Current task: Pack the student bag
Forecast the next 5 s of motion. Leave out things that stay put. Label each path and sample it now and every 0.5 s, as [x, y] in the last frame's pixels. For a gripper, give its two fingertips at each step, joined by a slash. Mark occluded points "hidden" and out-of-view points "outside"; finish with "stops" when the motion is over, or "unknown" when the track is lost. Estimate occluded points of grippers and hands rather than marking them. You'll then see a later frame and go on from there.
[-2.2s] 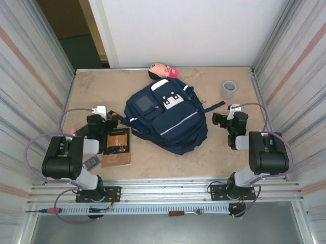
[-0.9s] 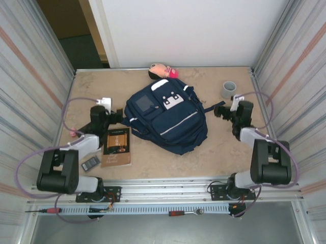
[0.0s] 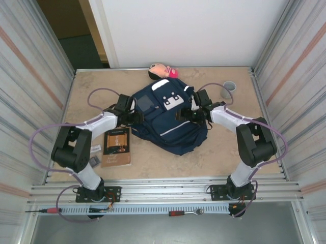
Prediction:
navy blue backpack: [167, 116] [173, 125] [177, 132] [178, 133] [168, 131] [166, 131] [166, 131] [165, 130] [163, 129] [158, 126] [153, 124]
robot's left gripper: [134, 119]/[140, 118] [142, 117]/[147, 117] [144, 127]/[153, 127] [139, 121]/[149, 124] [139, 128]/[148, 131] [144, 127]/[152, 132] [166, 131]/[170, 142] [174, 141]/[175, 152] [173, 142]/[173, 142] [155, 123]/[155, 124] [146, 116]/[146, 116]
robot's right gripper: [178, 118]/[191, 121] [173, 139]/[186, 142] [185, 141]/[199, 144] [212, 131]/[221, 140] [196, 131]/[205, 136] [192, 124]/[202, 129] [209, 119]/[218, 126] [209, 133]/[217, 141] [206, 135]/[213, 143] [205, 128]/[213, 129] [188, 132]/[195, 127]

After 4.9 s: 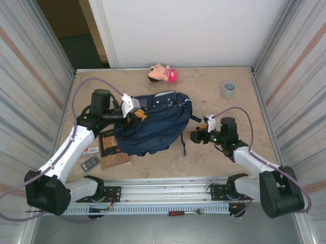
navy blue backpack: [153, 123] [152, 126] [153, 125] [153, 124] [152, 123] [155, 119] [163, 114] [165, 114] [168, 113] [171, 116] [170, 117]
robot's left gripper: [146, 116]/[146, 116] [145, 118]/[146, 119] [145, 115]/[145, 115] [144, 112]/[145, 113] [144, 111]/[144, 112] [158, 114]/[158, 115] [175, 109]/[175, 110] [179, 109]/[179, 110] [180, 106]/[181, 106] [179, 107]/[180, 107] [178, 109]/[178, 109]
robot's right gripper: [189, 132]/[196, 128] [185, 123]/[190, 118] [188, 125]/[188, 125] [188, 128]/[188, 128] [186, 126]/[186, 126] [183, 129]/[183, 129] [186, 129]/[186, 129] [183, 134]/[183, 134] [182, 133]/[182, 133] [194, 114]/[200, 122] [184, 114]/[189, 121]

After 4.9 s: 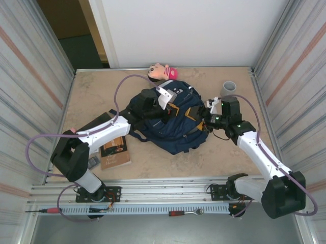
robot's left gripper: [178, 108]/[178, 109] [172, 105]/[174, 107] [157, 114]/[165, 118] [160, 137]/[168, 140] [161, 136]/[169, 138] [162, 136]/[162, 136] [160, 136]/[164, 136] [164, 137]/[171, 137] [165, 137]/[165, 137] [167, 136]/[167, 136] [167, 139]/[167, 139]
robot's right gripper: [186, 114]/[192, 122] [184, 118]/[184, 118] [176, 118]/[177, 118] [174, 115]/[174, 115] [173, 116]/[173, 117] [175, 116]/[175, 116] [175, 117]/[176, 118] [173, 117]/[173, 117] [172, 118]/[173, 118] [173, 118]/[173, 118] [176, 121]/[177, 121]

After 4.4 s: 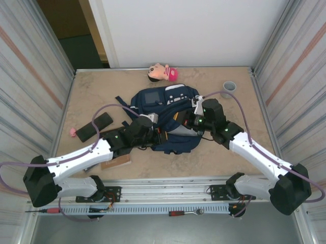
navy blue backpack: [168, 118] [170, 122] [173, 125] [175, 129] [176, 128] [177, 128] [177, 125] [175, 122] stops
robot's left gripper: [166, 135]/[166, 135] [168, 139]/[168, 139] [157, 140]/[157, 140] [141, 131]/[141, 131] [139, 123]/[140, 123] [144, 114]/[157, 126] [160, 119]/[164, 125] [147, 119]/[157, 128] [124, 122]/[136, 122] [147, 134]/[156, 132] [130, 133]/[142, 127]
robot's right gripper: [174, 117]/[174, 118] [175, 120]/[175, 121] [181, 117]/[181, 117] [186, 106]/[186, 106] [186, 104]/[186, 104] [188, 104]/[188, 104] [188, 105]/[188, 105] [185, 115]/[189, 120] [198, 125]/[208, 130] [195, 131]/[202, 135] [191, 121]/[201, 124]

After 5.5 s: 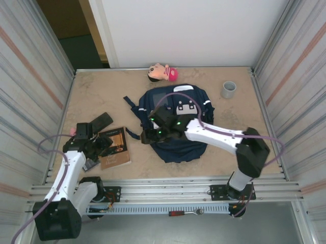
brown and black book: [114, 148] [118, 145] [121, 144] [122, 143] [122, 140] [123, 139] [120, 125] [146, 106] [160, 103] [168, 104] [176, 106]
robot's left gripper: [100, 154]/[109, 144] [114, 155]/[122, 148] [107, 151]/[114, 141] [107, 157]/[114, 147] [115, 154]/[122, 145] [117, 146]/[121, 142] [115, 135]/[117, 134] [139, 112]/[141, 112] [158, 108]/[159, 109] [163, 108]/[164, 110] [154, 108]/[160, 115]
robot's right gripper: [143, 140]/[154, 139] [137, 145]/[147, 144] [128, 143]/[138, 141] [133, 143]/[135, 142] [134, 142]/[136, 142] [133, 142]/[135, 142] [133, 136]/[141, 135] [159, 115]/[171, 111] [180, 108]/[190, 106] [176, 113]/[177, 111] [183, 117]/[184, 116]

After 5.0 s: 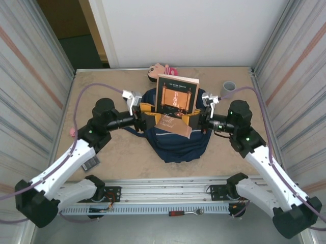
brown and black book: [176, 106] [175, 129] [172, 134] [170, 127] [178, 121] [186, 114] [209, 117] [219, 124] [222, 127] [223, 127] [222, 120]
robot's left gripper: [155, 108]/[160, 115] [148, 116]/[153, 136] [161, 129]/[162, 141] [153, 126]/[154, 128] [157, 123]/[157, 126] [158, 119]/[159, 124] [156, 112]/[164, 128] [175, 123]/[178, 140] [183, 126]/[184, 143] [182, 131]/[182, 140] [178, 129]/[178, 129]
robot's right gripper: [183, 116]/[184, 115] [192, 140]/[192, 138] [187, 144]/[187, 142] [193, 133]/[205, 119] [194, 131]/[202, 122] [192, 126]/[192, 125] [214, 119]/[216, 120] [226, 125]/[227, 127] [228, 128]/[230, 130] [229, 128]/[230, 129] [229, 122]/[230, 124]

